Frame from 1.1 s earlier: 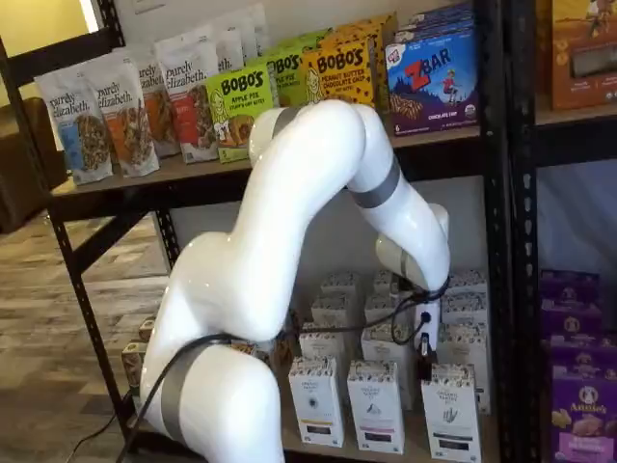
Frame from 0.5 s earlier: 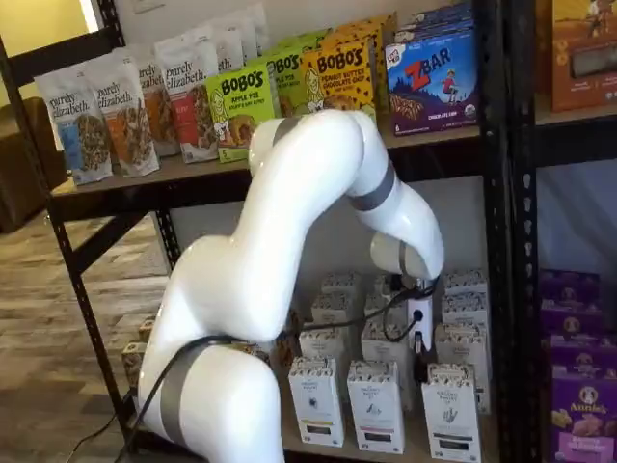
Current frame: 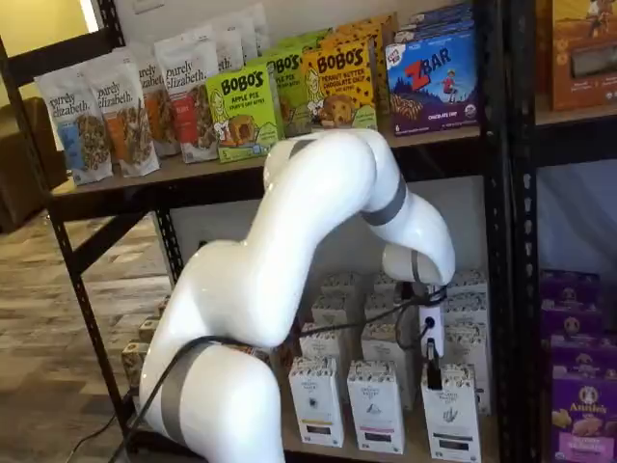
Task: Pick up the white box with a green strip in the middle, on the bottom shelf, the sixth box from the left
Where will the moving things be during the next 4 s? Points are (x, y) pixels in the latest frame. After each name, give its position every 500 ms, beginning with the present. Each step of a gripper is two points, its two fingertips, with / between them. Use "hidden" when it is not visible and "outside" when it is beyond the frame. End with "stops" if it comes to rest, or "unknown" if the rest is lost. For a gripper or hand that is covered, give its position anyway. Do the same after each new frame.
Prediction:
white box with green strip: (451, 414) (451, 414) (451, 414) (451, 414) (451, 415) (437, 419) (415, 423) (384, 420) (361, 411)
gripper: (435, 384)/(436, 356) (440, 395)/(441, 368) (441, 401)/(443, 374) (441, 400)/(442, 380) (441, 398)/(442, 381) (435, 401)/(436, 384) (407, 404)/(409, 387) (374, 400)/(378, 382) (349, 390)/(354, 371)

